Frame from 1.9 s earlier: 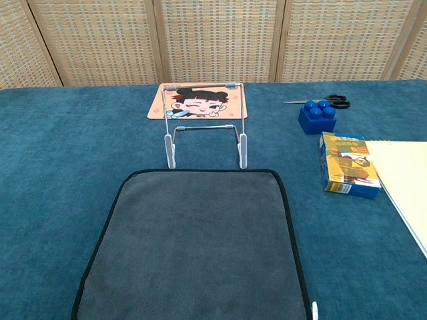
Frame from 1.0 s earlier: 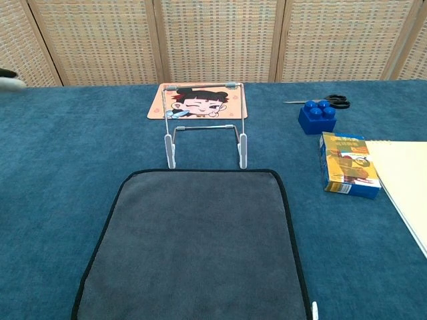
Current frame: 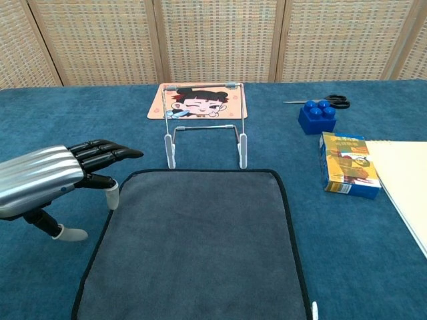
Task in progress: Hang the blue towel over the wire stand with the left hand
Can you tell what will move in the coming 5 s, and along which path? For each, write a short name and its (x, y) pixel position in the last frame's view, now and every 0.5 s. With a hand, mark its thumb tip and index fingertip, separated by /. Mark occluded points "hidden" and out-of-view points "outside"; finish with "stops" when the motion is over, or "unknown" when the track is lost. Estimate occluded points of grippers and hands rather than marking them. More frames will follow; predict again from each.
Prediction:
blue and gray towel: (195, 247) (196, 247) (197, 247) (198, 247) (197, 247) (185, 247) (133, 237) (91, 239) (74, 238) (92, 241) (102, 245)
left robot hand: (87, 235)/(113, 209) (100, 237)/(124, 212) (106, 237)/(128, 212) (112, 234)/(131, 216) (116, 226)/(126, 218) (103, 221)/(103, 215) (51, 210)/(51, 205) (8, 207)/(8, 201) (0, 192)/(5, 184) (65, 184)/(70, 178) (117, 192)/(122, 190)

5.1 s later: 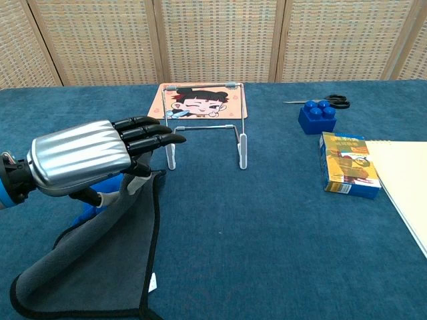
blue and gray towel: (103, 245) (103, 244) (103, 242) (103, 242) (105, 242) (108, 241) (108, 241) (107, 241) (109, 241) stops
left robot hand: (125, 195)/(131, 193) (130, 213)/(173, 193) (111, 211)/(177, 149) (45, 241)/(74, 218) (50, 255)/(77, 232) (69, 249)/(88, 233) (78, 236)/(86, 231) (81, 216)/(85, 215) (104, 244)/(109, 245) (120, 271)/(125, 273) (96, 243)/(167, 223)

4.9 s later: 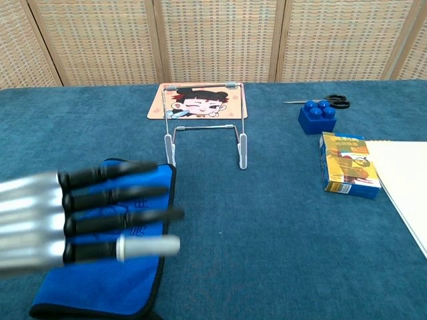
blue and gray towel: (111, 242) (111, 242) (111, 242) (111, 242) (111, 243) (111, 243) (111, 243) (111, 240) (110, 232) (102, 207) (105, 168)
left robot hand: (103, 257)/(179, 245) (67, 191)/(115, 135) (66, 173)/(93, 138) (86, 164)/(102, 136) (101, 174)/(112, 148) (107, 182)/(115, 158) (108, 183)/(115, 166) (106, 176)/(110, 167) (103, 164)/(103, 157) (85, 130)/(85, 120) (79, 88)/(78, 76)

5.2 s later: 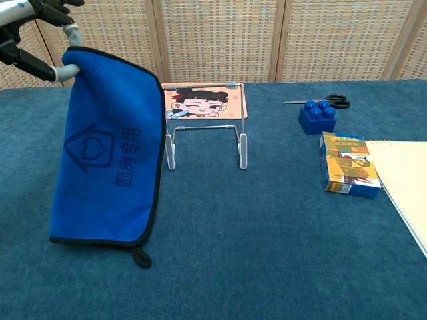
blue and gray towel: (109, 149) (123, 87) (100, 34) (135, 5) (184, 10) (189, 16) (181, 12) (216, 36) (216, 54) (207, 62) (201, 67)
left robot hand: (79, 69)/(79, 57) (79, 0)/(79, 0) outside outside outside outside outside outside outside (167, 0)/(165, 0) (158, 20)/(155, 11)

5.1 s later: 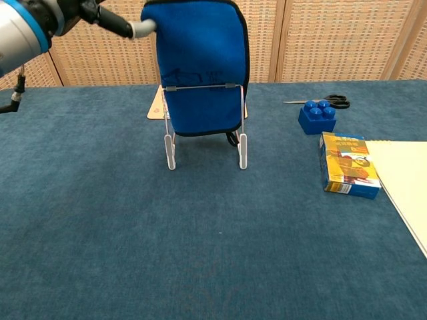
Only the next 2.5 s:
blue and gray towel: (200, 67) (198, 102) (198, 117) (202, 115) stops
left robot hand: (155, 25)/(152, 13) (135, 86)/(149, 64) (124, 101)/(157, 48) (113, 87)/(150, 10) outside outside

